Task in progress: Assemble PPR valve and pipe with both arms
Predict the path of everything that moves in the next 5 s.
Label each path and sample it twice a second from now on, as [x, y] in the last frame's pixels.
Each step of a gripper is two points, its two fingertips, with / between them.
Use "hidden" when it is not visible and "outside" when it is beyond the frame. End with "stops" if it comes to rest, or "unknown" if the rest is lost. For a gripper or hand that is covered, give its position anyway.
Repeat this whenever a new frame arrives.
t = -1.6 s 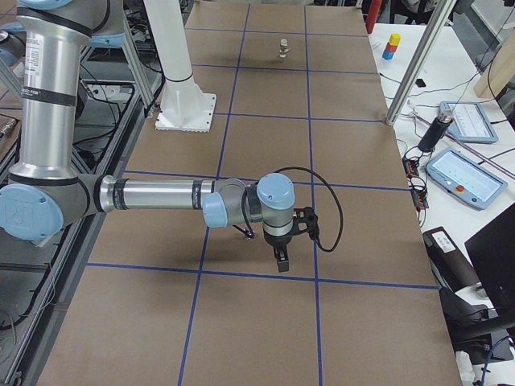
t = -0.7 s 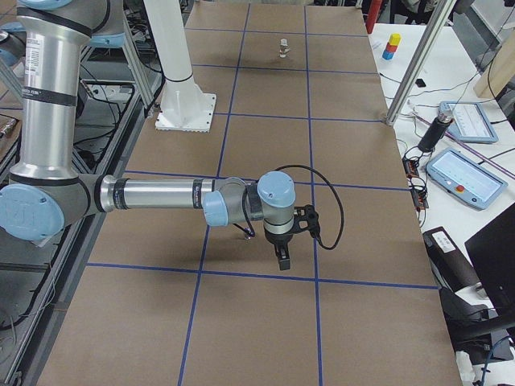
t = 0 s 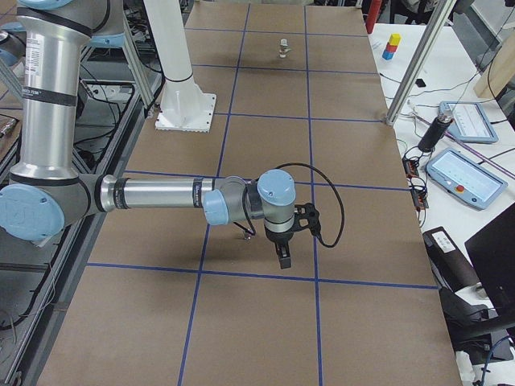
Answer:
white PPR valve: [284, 48] [284, 48] [284, 48] [284, 48] [284, 48] [284, 48] [284, 48] [285, 49] [286, 50] [288, 61] [289, 79]
robot's left gripper: outside outside [296, 3]/[291, 7] [293, 21]/[288, 27] [288, 41]/[283, 48] [286, 43]/[281, 51] [285, 45]/[280, 52] [283, 47]/[281, 51] [285, 48]/[284, 52] [291, 55]/[292, 58] [284, 80]/[287, 84]

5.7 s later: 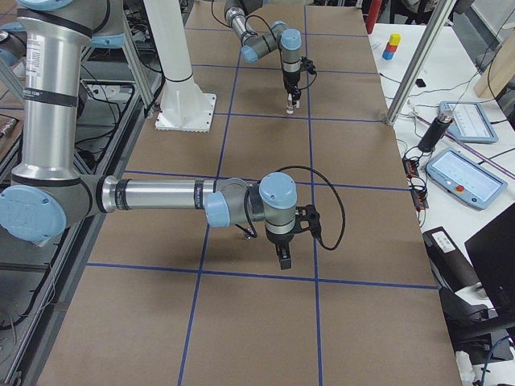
robot's left gripper: [289, 100]/[293, 106] [287, 103]/[290, 108] [285, 105]/[288, 110] [283, 105]/[287, 112] [282, 99]/[287, 110] [283, 78]/[285, 89] [292, 39]/[289, 51] [304, 2]/[298, 12] outside outside outside
robot's right gripper: [279, 237]/[285, 264] [279, 237]/[285, 263] [279, 237]/[285, 263] [279, 237]/[285, 263] [279, 237]/[285, 263] [279, 235]/[285, 262] [280, 222]/[286, 247] [277, 199]/[281, 223] [258, 207]/[264, 230] [247, 217]/[253, 239] [247, 214]/[254, 234]

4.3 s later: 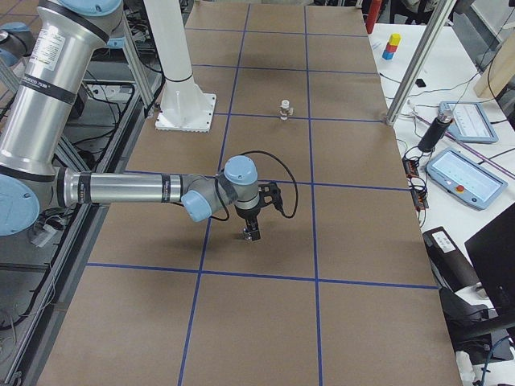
small metal pipe fitting: [248, 234] [248, 234] [248, 234] [248, 234] [248, 235] [257, 227] [268, 215] [279, 197] [287, 161] [295, 124] [295, 103]
robot's right gripper: [248, 216]/[255, 238] [247, 214]/[254, 235] [246, 220]/[252, 237] [246, 227]/[252, 243] [246, 227]/[251, 240] [248, 229]/[250, 236] [256, 222]/[258, 227] [282, 195]/[284, 201] [303, 150]/[304, 155] [301, 114]/[301, 119] [294, 94]/[293, 98]

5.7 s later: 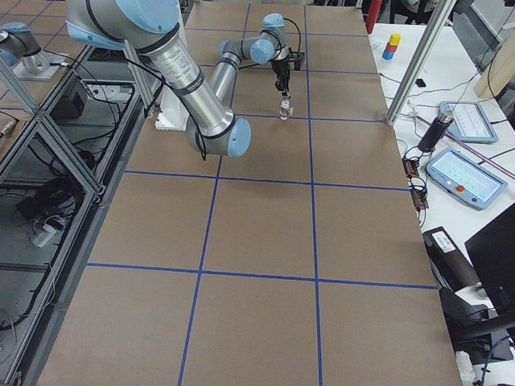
robot's right gripper: [286, 92]/[285, 96] [287, 92]/[285, 95] [289, 94]/[287, 97] [288, 94]/[287, 98] [288, 93]/[286, 97] [287, 94]/[286, 98] [286, 96]/[285, 99] [286, 96]/[284, 99] [286, 92]/[283, 101] [289, 87]/[285, 99] [307, 87]/[305, 101]

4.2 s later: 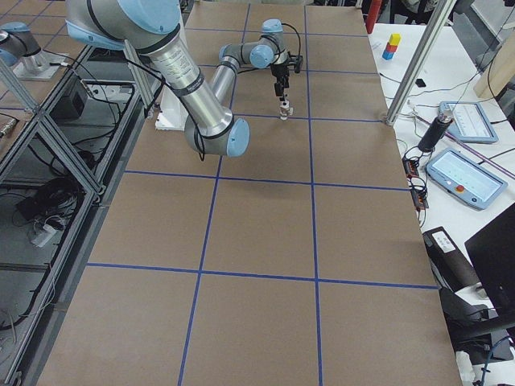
robot's right gripper: [286, 90]/[282, 101] [295, 85]/[292, 97] [313, 95]/[313, 109] [324, 134]/[332, 151] [310, 186]/[320, 206] [283, 225]/[292, 249] [276, 240]/[282, 267] [273, 244]/[277, 272] [272, 246]/[275, 274] [271, 248]/[274, 275] [270, 251]/[272, 279]

